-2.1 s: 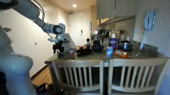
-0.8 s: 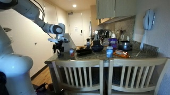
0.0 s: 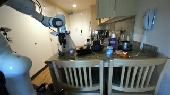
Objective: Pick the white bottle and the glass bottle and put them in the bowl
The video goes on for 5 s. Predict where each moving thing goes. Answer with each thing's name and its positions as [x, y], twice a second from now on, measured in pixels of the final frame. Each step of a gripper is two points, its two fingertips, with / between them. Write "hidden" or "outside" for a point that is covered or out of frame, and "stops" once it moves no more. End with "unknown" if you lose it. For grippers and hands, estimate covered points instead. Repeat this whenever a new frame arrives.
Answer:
small white bottle with red label: [72, 53] [72, 53] [72, 53] [72, 53] [72, 53] [72, 53] [72, 53] [72, 52] [74, 51] [78, 43] [82, 36]
gripper: [65, 47]/[61, 45] [64, 47]/[61, 45] [69, 49]/[67, 47] [70, 50]/[69, 47] [71, 49]/[70, 46] [72, 53]/[71, 50] [73, 53]/[72, 51] [74, 54]/[73, 52] [75, 52]/[74, 51] [79, 34]/[79, 33] [84, 32]/[83, 31]

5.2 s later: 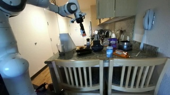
small white bottle with red label: [83, 32] [85, 34] [87, 35] [89, 37] [90, 37] [92, 37] [94, 37] [92, 41] [93, 42] [93, 44] [93, 45]
gripper: [84, 33]/[84, 32] [83, 34]/[82, 33] [88, 34]/[88, 33] [89, 37]/[88, 36] [86, 41]/[85, 40] [95, 39]/[95, 37] [95, 38]/[94, 36] [92, 41]/[92, 39] [94, 42]/[94, 41] [94, 44]/[95, 43] [94, 46]/[95, 44]

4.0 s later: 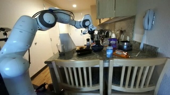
small white bottle with red label: [93, 42] [93, 44] [93, 45] [96, 47] stops
blue pump bottle: [109, 51] [109, 51] [109, 51] [109, 51] [109, 51] [109, 51] [109, 51] [109, 51] [109, 51] [117, 56] [134, 90]
gripper: [94, 42]/[94, 41] [94, 44]/[95, 43] [94, 46]/[95, 44] [93, 45]/[94, 43] [91, 45]/[93, 43] [87, 42]/[88, 41] [88, 43]/[90, 41] [90, 43]/[93, 42] [97, 44]/[102, 43] [107, 47]/[112, 44] [106, 46]/[111, 44]

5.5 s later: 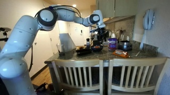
gripper: [102, 44]/[106, 42] [94, 43]/[96, 41] [90, 43]/[91, 41] [88, 43]/[89, 41] [84, 41]/[83, 40] [85, 39]/[85, 38] [86, 37]/[85, 35] [85, 38]/[85, 37] [86, 39]/[86, 37] [86, 40]/[86, 38] [86, 40]/[87, 39]

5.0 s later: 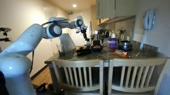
glass bottle with black cap: [88, 44] [88, 44] [88, 44] [88, 44] [88, 44] [88, 44] [89, 43] [91, 42] [93, 40] [96, 38] [97, 43]
gripper: [86, 40]/[87, 39] [87, 40]/[87, 38] [88, 40]/[90, 38] [88, 40]/[89, 38] [87, 41]/[88, 38] [87, 41]/[88, 39] [88, 40]/[88, 39] [90, 39]/[90, 38] [91, 37]/[92, 36] [94, 35]/[95, 33] [95, 38]/[97, 37]

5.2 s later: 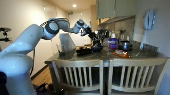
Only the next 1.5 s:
gripper: [95, 40]/[97, 38] [93, 40]/[96, 38] [91, 27]/[92, 26] [89, 17]/[89, 15]

